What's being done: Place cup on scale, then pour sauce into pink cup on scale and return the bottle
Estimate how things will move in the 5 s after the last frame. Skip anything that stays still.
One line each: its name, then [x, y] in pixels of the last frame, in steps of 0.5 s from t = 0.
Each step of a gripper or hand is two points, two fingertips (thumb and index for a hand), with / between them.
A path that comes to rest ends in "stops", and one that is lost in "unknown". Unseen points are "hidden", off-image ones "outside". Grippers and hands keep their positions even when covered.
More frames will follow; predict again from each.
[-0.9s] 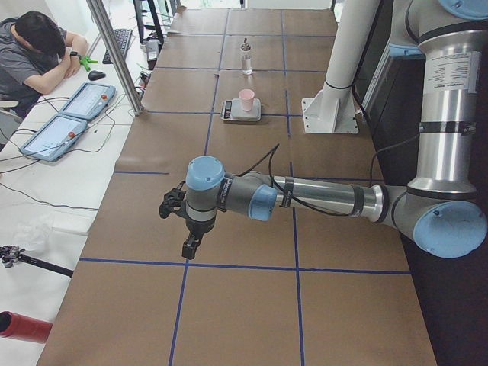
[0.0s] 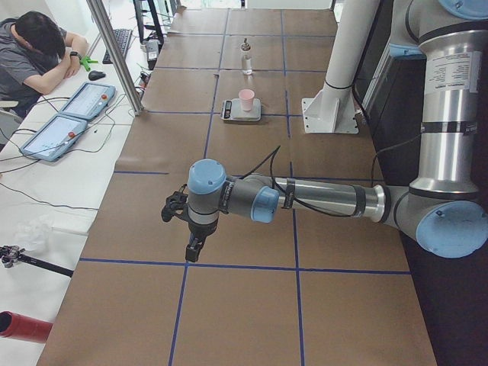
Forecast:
human hand on the left: [63, 52]/[67, 48] [63, 52]/[67, 48] [63, 52]/[67, 48] [62, 52]/[67, 48] [61, 52]/[66, 49] [60, 53]/[65, 50] [58, 53]/[63, 51] [57, 53]/[62, 52] [55, 54]/[61, 52] [47, 67]/[52, 69] [41, 76]/[46, 81]
human hand on the right: [67, 72]/[65, 78] [67, 72]/[65, 78] [67, 72]/[65, 78] [67, 72]/[65, 78] [66, 72]/[64, 78] [66, 72]/[64, 78] [65, 72]/[63, 78] [65, 72]/[63, 78] [62, 71]/[60, 77] [50, 67]/[54, 68] [41, 64]/[50, 63]
robot's left gripper: [194, 258]/[207, 234] [197, 260]/[210, 236] [198, 262]/[210, 237] [200, 262]/[211, 237] [201, 260]/[208, 234] [201, 257]/[209, 231] [201, 257]/[209, 231] [201, 256]/[208, 231] [200, 255]/[208, 229] [201, 259]/[209, 233] [204, 267]/[211, 240]

